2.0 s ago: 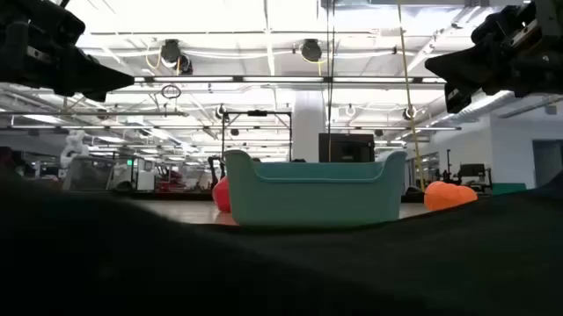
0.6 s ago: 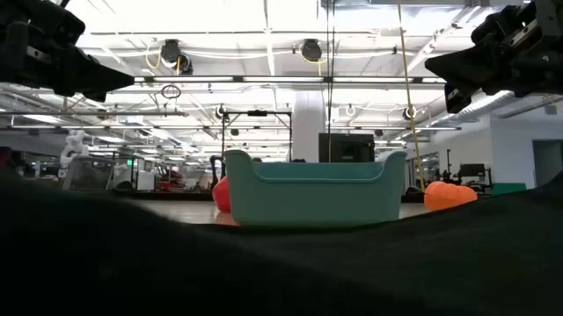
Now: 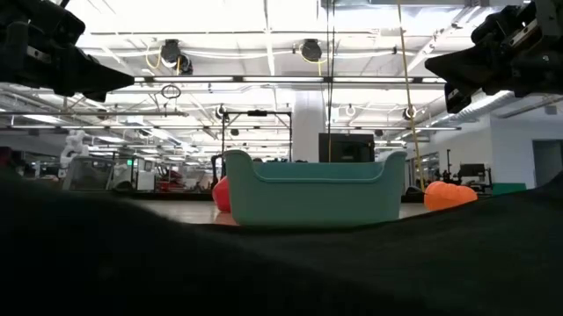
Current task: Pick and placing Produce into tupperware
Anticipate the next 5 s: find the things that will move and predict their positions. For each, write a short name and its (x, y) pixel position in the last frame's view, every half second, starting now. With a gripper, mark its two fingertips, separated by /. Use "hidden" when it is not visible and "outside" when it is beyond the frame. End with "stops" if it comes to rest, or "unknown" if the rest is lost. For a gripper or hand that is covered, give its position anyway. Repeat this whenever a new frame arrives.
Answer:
robot's left gripper: (133, 81)/(132, 80) (133, 81)/(132, 80) (133, 81)/(132, 80) (133, 81)/(132, 80) (133, 81)/(132, 80) (133, 81)/(132, 80) (133, 81)/(132, 80) (134, 78)/(133, 77) (135, 68)/(134, 67) (138, 71)/(137, 70) (150, 69)/(150, 68)

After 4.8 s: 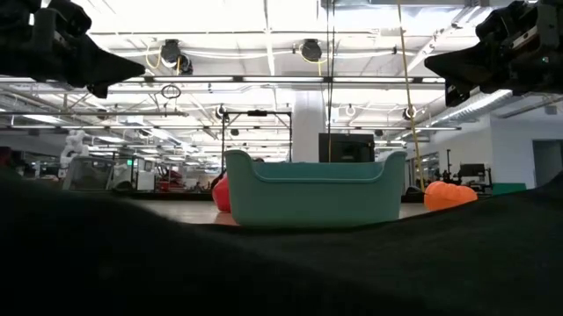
robot's left gripper: (145, 70)/(145, 70) (161, 50)/(161, 49) (192, 30)/(192, 30) (214, 53)/(214, 52) (237, 68)/(237, 68) (260, 72)/(260, 71) (263, 89)/(263, 89) (259, 97)/(258, 93) (238, 121)/(238, 107) (242, 148)/(241, 134) (241, 162)/(248, 152)

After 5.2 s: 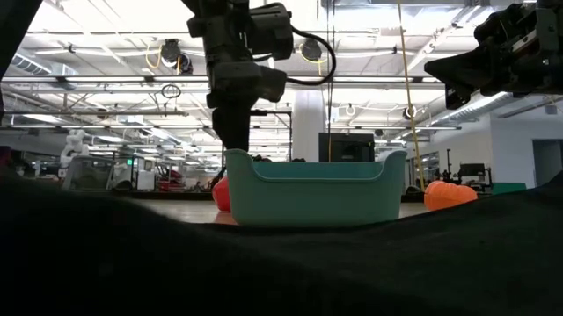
red bell pepper: (230, 193) (230, 193) (230, 193) (230, 193) (230, 193) (232, 188) (242, 163) (256, 133) (267, 119) (295, 99) (307, 91)
robot's left gripper: (241, 162)/(245, 152) (242, 165)/(246, 159) (237, 184)/(238, 182) (242, 193)/(243, 191) (241, 194)/(240, 190) (242, 193)/(241, 191) (246, 168)/(244, 167) (263, 133)/(262, 128) (274, 123)/(271, 115) (305, 100)/(302, 84) (317, 102)/(309, 86)

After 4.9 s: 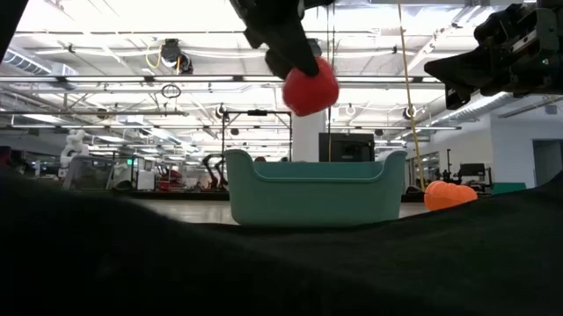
red bell pepper: (311, 86) (294, 111) (306, 104) (305, 128) (303, 152) (302, 159) (295, 163) (285, 167) (277, 170) (275, 170) (274, 173)
robot's left gripper: (319, 94)/(314, 76) (315, 111)/(280, 109) (329, 100)/(287, 105) (332, 146)/(287, 157) (327, 153)/(283, 160) (325, 159)/(280, 163) (315, 164)/(272, 165) (308, 167)/(266, 167) (298, 172)/(258, 173) stops

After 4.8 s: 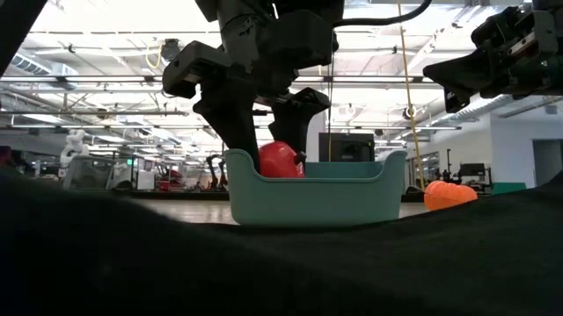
red bell pepper: (274, 170) (272, 177) (270, 184) stops
robot's left gripper: (298, 172)/(257, 172) (300, 172)/(255, 171) (302, 160)/(260, 162) (292, 108)/(272, 105) (279, 101)/(279, 101) outside outside outside (157, 29)/(157, 29) (155, 62)/(155, 62) (156, 72)/(156, 72)

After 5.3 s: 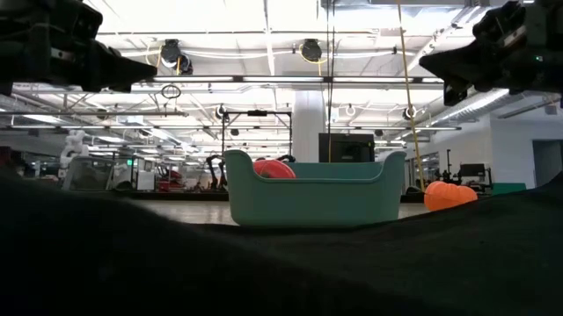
robot's right gripper: (419, 65)/(419, 65) (392, 60)/(392, 60) (360, 58)/(360, 58) (328, 45)/(328, 45) (298, 43)/(298, 43) (282, 50)/(282, 50) (294, 91)/(293, 91) (307, 101)/(300, 100) (322, 118)/(297, 105) (341, 123)/(309, 115) (350, 155)/(312, 138)

